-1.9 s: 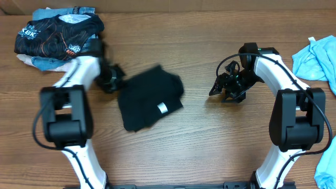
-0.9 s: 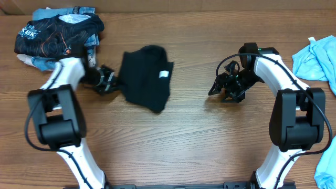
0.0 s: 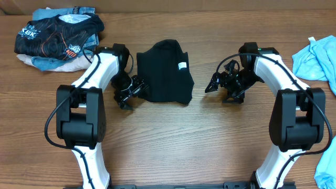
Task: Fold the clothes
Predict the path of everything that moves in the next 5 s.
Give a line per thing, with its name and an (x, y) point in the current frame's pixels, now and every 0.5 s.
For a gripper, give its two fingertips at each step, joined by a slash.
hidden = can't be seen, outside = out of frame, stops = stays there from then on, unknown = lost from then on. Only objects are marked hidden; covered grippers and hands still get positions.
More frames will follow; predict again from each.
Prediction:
folded black garment: (165, 73) (165, 73) (164, 74) (160, 78) (157, 81) (157, 81) (157, 81) (157, 81) (157, 81) (162, 81) (167, 82)
robot's left gripper: (133, 109)/(149, 96) (132, 85)/(133, 84) (144, 87)/(144, 87) (139, 102)/(139, 102) (124, 96)/(138, 93) (110, 82)/(133, 74) (118, 84)/(139, 77) (117, 84)/(134, 76) (125, 82)/(140, 76) (135, 81)/(149, 76) (143, 82)/(153, 77)

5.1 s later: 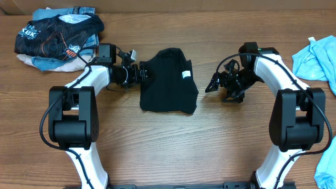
folded black garment: (168, 82) (167, 82) (165, 82) (142, 65) (118, 48) (94, 30) (85, 22) (72, 26) (65, 29) (59, 32) (56, 33)
robot's left gripper: (142, 81)/(154, 75) (145, 79)/(147, 79) (145, 76)/(145, 76) (132, 46)/(133, 46) (112, 26)/(113, 26) (80, 13)/(80, 13) (65, 5)/(65, 5) (42, 12)/(43, 11) (37, 30)/(39, 30) (16, 36)/(39, 31) (12, 20)/(33, 15)
robot's right gripper: (206, 92)/(222, 101) (206, 92)/(222, 101) (206, 92)/(222, 101) (207, 94)/(222, 103) (207, 96)/(223, 105) stops

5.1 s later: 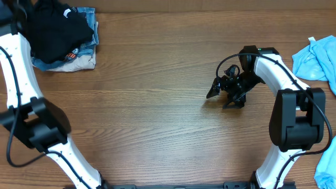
robot's left gripper: (14, 2)/(22, 0) (41, 17)/(41, 17) (45, 19)/(45, 19) (61, 14)/(62, 14) (77, 31)/(78, 31) (48, 5)/(49, 5) (35, 40)/(44, 35) (15, 28)/(38, 15) (18, 4)/outside (55, 41)/(88, 41) (68, 100)/(108, 113)
robot's right gripper: (207, 98)/(223, 107) (208, 98)/(223, 107) (208, 99)/(224, 108) (209, 98)/(224, 107) (208, 98)/(224, 107) (208, 98)/(224, 106) (208, 98)/(224, 106) (209, 95)/(223, 103) (220, 74)/(236, 81) (236, 93)/(255, 98) (240, 113)/(259, 116)

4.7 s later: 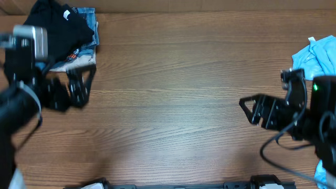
robot's left gripper: (54, 61)/(92, 65) (82, 121)/(120, 136) (96, 132)/(129, 146) (99, 132)/(130, 144) stops
robot's right gripper: (241, 102)/(261, 105) (241, 114)/(259, 117) (248, 109)/(273, 117) (248, 109)/(272, 118) (248, 109)/(272, 118) (255, 113)/(280, 122) (251, 108)/(279, 108) (244, 104)/(271, 101) (244, 104)/(271, 101) (243, 106)/(269, 106) (243, 106)/(269, 106)

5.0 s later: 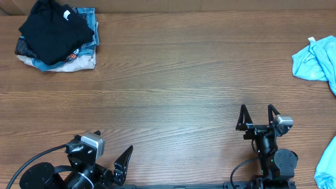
robot's left gripper: (100, 132)/(130, 144) (101, 134)/(131, 146) (99, 128)/(130, 140) (105, 111)/(132, 121) (106, 109)/(130, 114) (105, 110)/(129, 113) (99, 111)/(124, 111) (95, 111)/(121, 111) stops

